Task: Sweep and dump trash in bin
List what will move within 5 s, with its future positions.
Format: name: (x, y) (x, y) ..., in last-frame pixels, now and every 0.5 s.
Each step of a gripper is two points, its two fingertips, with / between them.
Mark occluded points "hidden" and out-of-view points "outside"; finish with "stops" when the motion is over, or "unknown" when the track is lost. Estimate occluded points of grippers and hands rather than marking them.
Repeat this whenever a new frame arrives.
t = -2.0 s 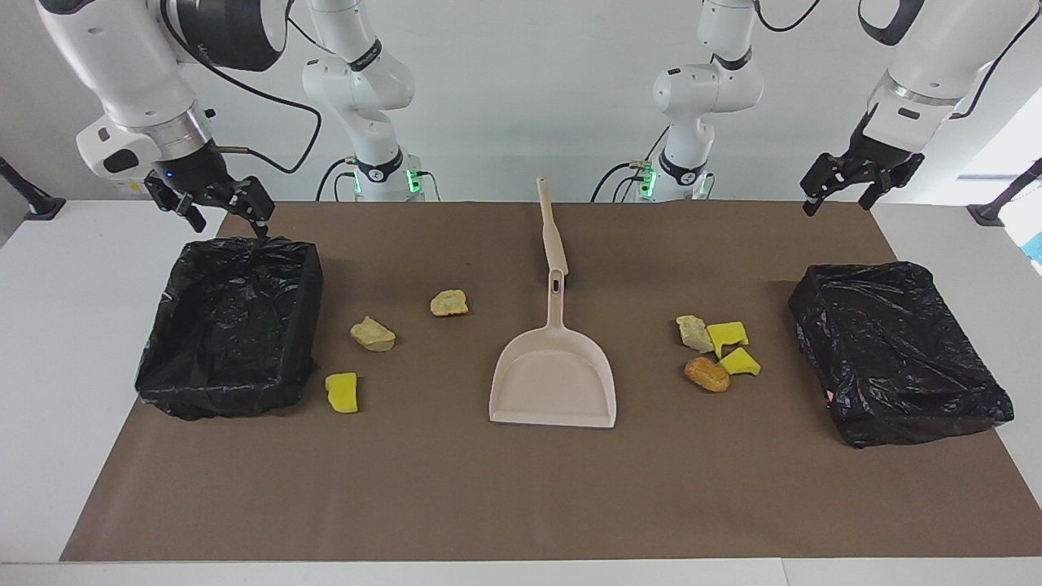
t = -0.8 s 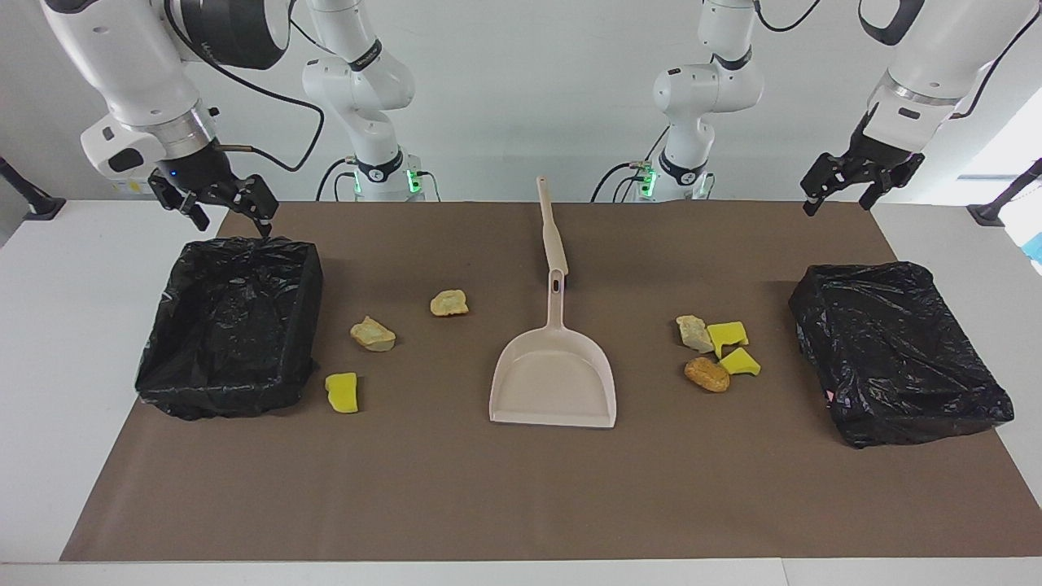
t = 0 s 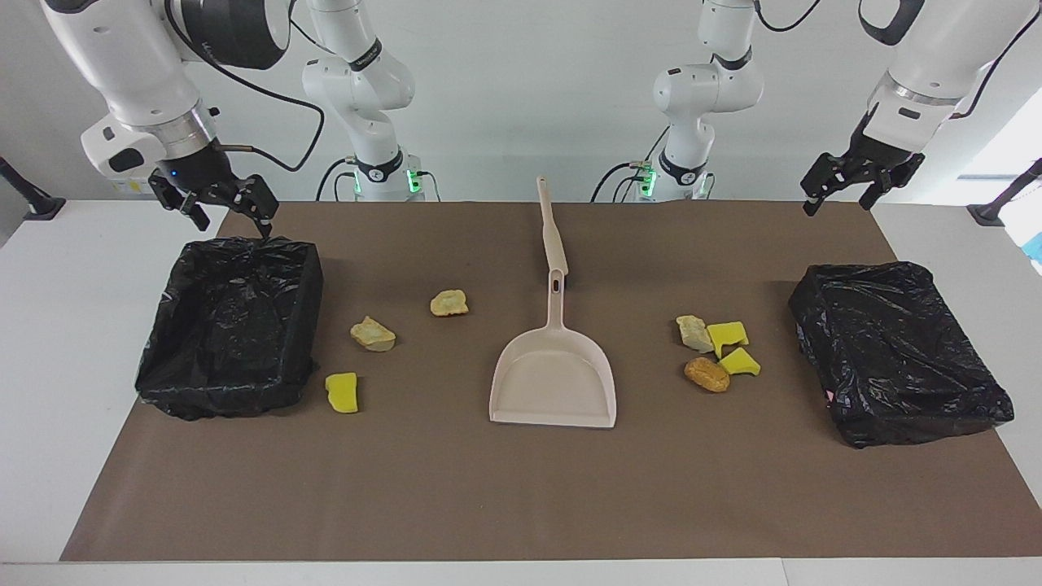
robot's left gripper: (812, 211)/(864, 205) (812, 211)/(864, 205) (812, 211)/(864, 205) (812, 211)/(864, 205) (798, 210)/(851, 206) (750, 201)/(806, 202) (630, 180)/(679, 182) (558, 181)/(600, 183) (534, 203)/(571, 202) (528, 211)/(564, 210) (526, 210)/(560, 209)
robot's right gripper: (208, 227)/(265, 233) (208, 227)/(265, 233) (208, 227)/(265, 233) (208, 227)/(265, 233) (208, 227)/(265, 233) (206, 227)/(263, 233) (220, 229)/(277, 233) (294, 278)/(349, 274) (347, 304)/(399, 302) stops

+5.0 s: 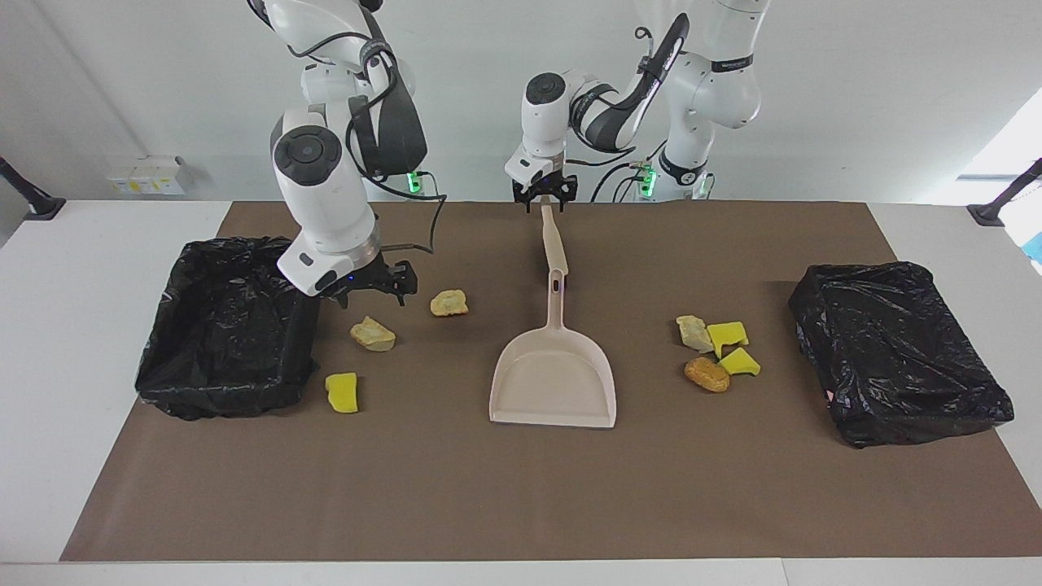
beige dustpan: (552, 370) (552, 370) (552, 370) (552, 370) (552, 370) (552, 370) (549, 368) (554, 349) (555, 334) (545, 324) (556, 324)
beige hand brush: (552, 233) (555, 236) (603, 245) (689, 260) (774, 330) (769, 362) (752, 349) (743, 338) (745, 329) (729, 320) (662, 311)
yellow sponge piece: (728, 335) (728, 335) (728, 335) (728, 335) (728, 335) (728, 335) (723, 332) (703, 326) (696, 324) (695, 324) (640, 319)
yellow sponge piece: (739, 363) (739, 363) (739, 363) (739, 363) (739, 363) (739, 363) (733, 354) (711, 352) (705, 352) (705, 352) (647, 348)
pale beige lump: (694, 332) (694, 332) (694, 332) (694, 332) (694, 332) (694, 332) (694, 332) (672, 327) (666, 326) (666, 326) (622, 330)
robot's left gripper: (527, 210)/(559, 209) (545, 210)/(555, 210) (579, 200)/(590, 200) (679, 214)/(691, 214) (763, 284)/(777, 284) (757, 314)/(770, 315) (743, 303)/(755, 304) (709, 293)/(721, 293) (740, 287)/(751, 285) (708, 279)/(719, 277) (642, 274)/(653, 273)
robot's right gripper: (348, 304)/(400, 302) (347, 304)/(400, 302) (365, 303)/(418, 303) (447, 308)/(496, 312) (525, 306)/(570, 311) (532, 306)/(568, 310) (540, 298)/(555, 299) (510, 283)/(525, 280) (488, 286)/(497, 276) (471, 308)/(474, 295) (489, 315)/(491, 302)

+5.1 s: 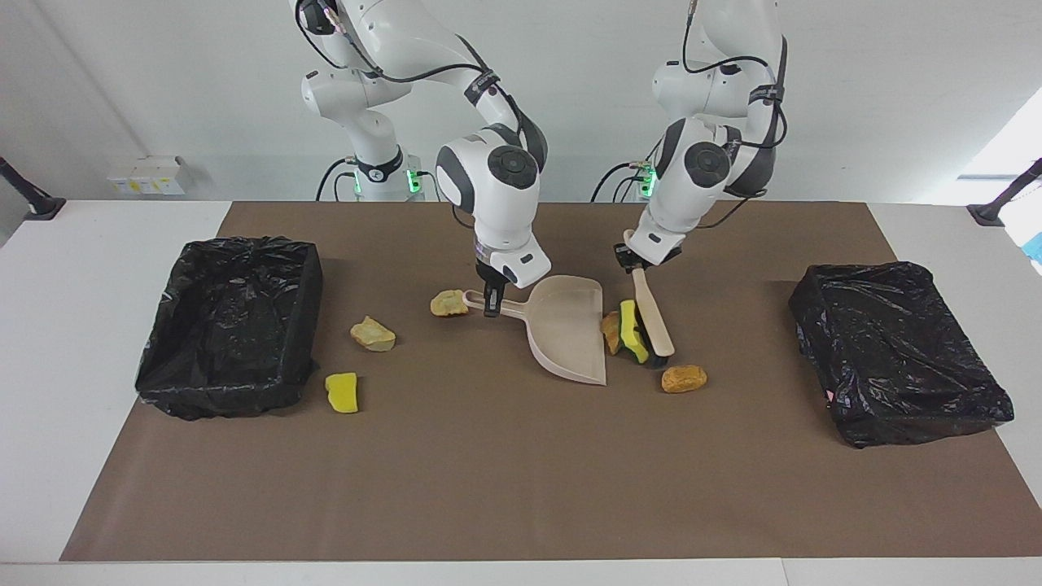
beige dustpan: (558, 324) (566, 326) (567, 326) (568, 327) (569, 330) (569, 334) (550, 334) (490, 326) (389, 317) (239, 299) (186, 289)
beige hand brush: (648, 309) (613, 300) (693, 332) (731, 362) (692, 349) (639, 317) (629, 292) (670, 285) (641, 271) (584, 258) (564, 257)
yellow sponge piece: (628, 317) (566, 305) (565, 304) (565, 304) (569, 306) (577, 310) (562, 309) (504, 299) (410, 288) (272, 271) (244, 278)
yellow sponge piece: (635, 347) (589, 363) (587, 363) (588, 363) (580, 363) (565, 362) (537, 359) (475, 352) (374, 344) (227, 325) (209, 329)
pale beige lump: (612, 330) (593, 337) (592, 339) (593, 339) (582, 337) (562, 334) (532, 329) (471, 320) (371, 308) (230, 286) (222, 298)
orange-brown nugget: (684, 379) (684, 379) (684, 379) (684, 379) (656, 371) (602, 354) (554, 342) (496, 334) (399, 326) (259, 309) (249, 319)
robot's left gripper: (627, 271)/(637, 270) (595, 255)/(606, 255) (686, 282)/(699, 283) (738, 324)/(751, 326) (680, 299)/(692, 303) (617, 262)/(628, 266) (640, 239)/(652, 243) (662, 233)/(675, 232) (615, 216)/(627, 216) (565, 218)/(576, 218) (550, 219)/(561, 219)
robot's right gripper: (491, 316)/(492, 303) (496, 319)/(497, 306) (496, 320)/(498, 307) (497, 320)/(498, 307) (498, 320)/(500, 307) (499, 326)/(501, 313) (495, 332)/(496, 319) (418, 320)/(420, 307) (286, 308)/(291, 293) (124, 281)/(132, 266) (73, 260)/(82, 244)

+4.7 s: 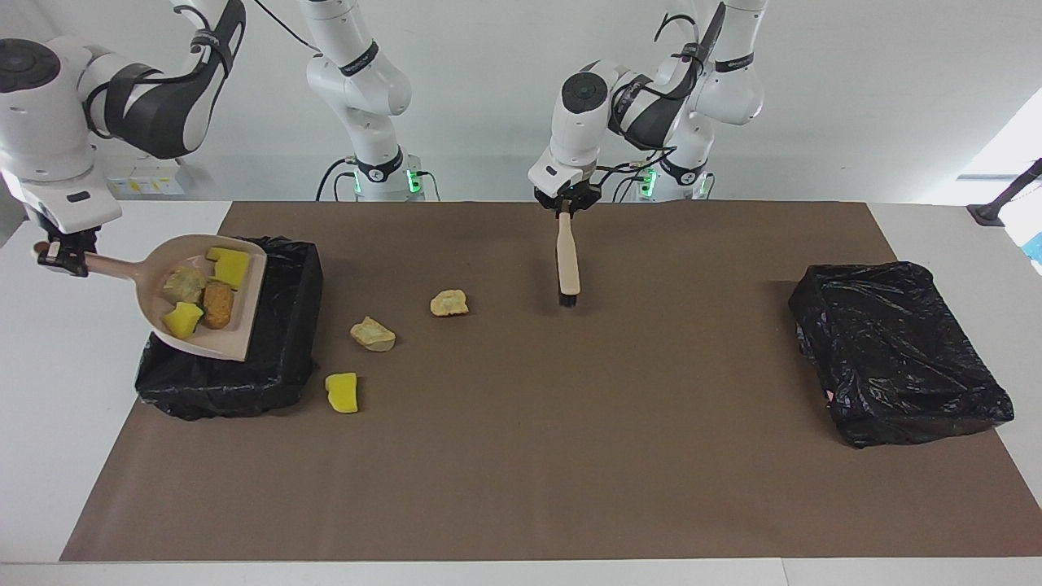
beige dustpan: (194, 293) (183, 287) (160, 263) (236, 290) (310, 346) (400, 395) (503, 410) (549, 418) (558, 422) stops
yellow sponge piece: (230, 265) (250, 283) (249, 291) hidden (249, 291) stops
yellow sponge piece: (182, 319) (221, 333) (228, 332) hidden (228, 332) stops
pale beige lump: (187, 280) (237, 306) (253, 319) hidden (252, 319) stops
orange-brown nugget: (217, 304) (263, 325) (279, 327) hidden (280, 327) stops
robot's left gripper: (557, 216)/(568, 216) (551, 224)/(561, 224) (556, 227)/(566, 227) (547, 229)/(582, 229) (594, 261)/(635, 258) (689, 303)/(734, 297) (756, 337)/(801, 326) (764, 333)/(811, 325) (759, 333)/(806, 325) (706, 329)/(755, 325) (603, 356)/(653, 355)
robot's right gripper: (80, 273)/(88, 258) (84, 248)/(93, 233) (57, 212)/(68, 198) (137, 231)/(152, 219) (251, 268)/(270, 261) (366, 310)/(385, 307) (487, 327)/(503, 326) (549, 337)/(565, 338) (545, 337)/(583, 339) (549, 278)/(593, 281) (538, 234)/(577, 240)

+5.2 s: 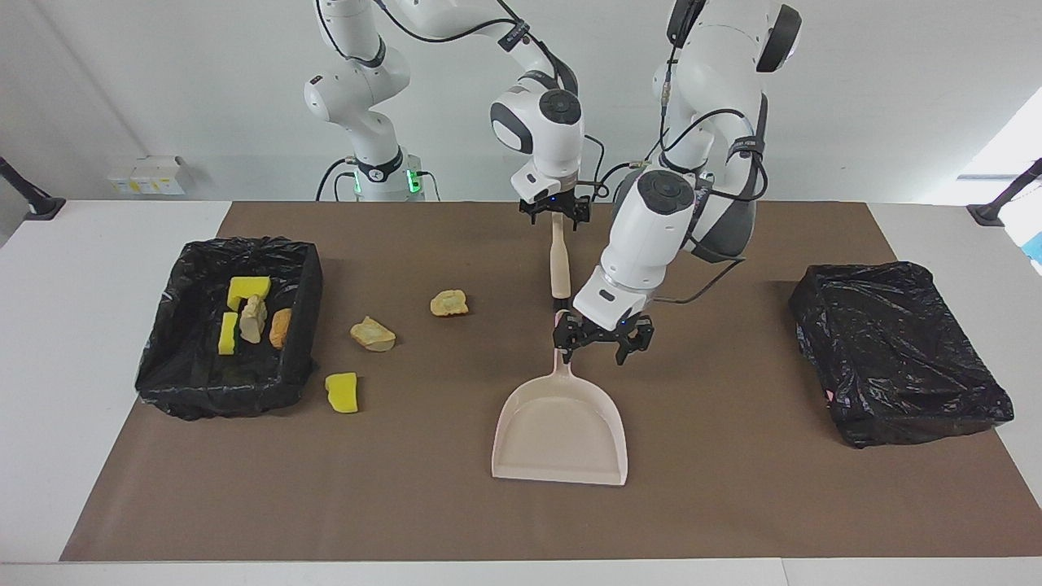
beige dustpan: (560, 423) (560, 423) (560, 423) (592, 427) (672, 386) (669, 329) (652, 300) (642, 292) (617, 288) (619, 302) (622, 308)
beige hand brush: (560, 259) (560, 259) (544, 259) (479, 262) (394, 290) (334, 333) (372, 338) (441, 323) (492, 306) (463, 281) (457, 275)
yellow sponge piece: (342, 392) (342, 392) (342, 392) (342, 392) (342, 392) (342, 392) (391, 383) (462, 364) (521, 345) (486, 334) (477, 330)
pale beige lump: (373, 334) (373, 334) (373, 334) (373, 334) (373, 334) (373, 334) (394, 329) (450, 310) (481, 299) (484, 298) (489, 297)
pale yellow bread piece: (449, 303) (449, 303) (449, 303) (449, 303) (449, 303) (449, 303) (452, 301) (467, 288) (484, 272) stops
robot's left gripper: (569, 360)/(618, 361) (540, 343)/(586, 346) (552, 347)/(577, 348) (591, 349)/(607, 351) (720, 310)/(737, 319) (739, 280)/(748, 293) (717, 264)/(724, 277) (707, 258)/(714, 270) (673, 259)/(679, 270) (674, 267)/(680, 279) (685, 277)/(692, 288)
robot's right gripper: (535, 223)/(573, 229) (544, 220)/(567, 223) (549, 223)/(560, 224) (491, 216)/(503, 219) (400, 242)/(413, 244) (311, 290)/(325, 290) (362, 294)/(374, 293) (426, 279)/(438, 277) (485, 267)/(496, 264) (454, 243)/(466, 241) (440, 227)/(451, 227)

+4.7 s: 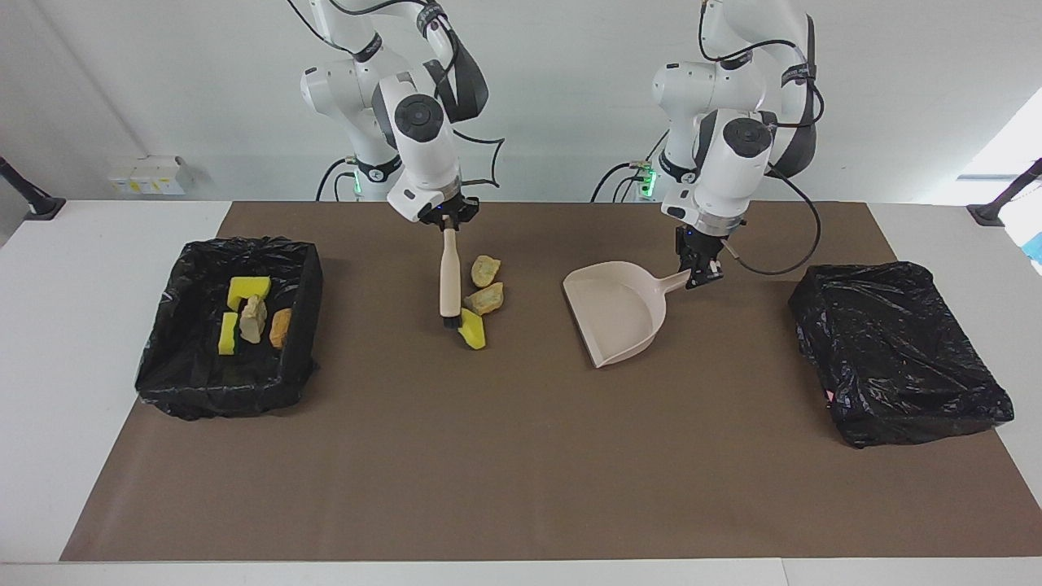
beige dustpan: (620, 308) (623, 309) (624, 306) (624, 301) (628, 304) (633, 313) (639, 310) (632, 304) (625, 301) (633, 311) (646, 320)
beige hand brush: (449, 270) (463, 278) (499, 283) (561, 285) (574, 269) (533, 241) (523, 244) (547, 256) (571, 266) (573, 261) (542, 293)
yellow sponge piece: (471, 329) (483, 331) (520, 336) (584, 337) (611, 342) (597, 358) (603, 354) (597, 350) (591, 348) (596, 358) (607, 371)
pale beige lump: (485, 298) (492, 297) (525, 298) (582, 300) (613, 304) (614, 311) (614, 311) (614, 308) (615, 306) (635, 314) (652, 323)
pale yellow bread piece: (485, 270) (486, 270) (513, 270) (550, 272) (559, 276) (549, 280) (549, 280) (572, 291) (594, 302) (601, 310) (618, 325)
robot's right gripper: (444, 229)/(456, 228) (446, 235)/(457, 234) (486, 249)/(497, 248) (559, 249)/(570, 247) (589, 232)/(601, 230) (531, 194)/(543, 194) (518, 203)/(529, 203) (535, 221)/(546, 221) (577, 229)/(588, 229) (560, 221)/(571, 220) (522, 259)/(533, 257)

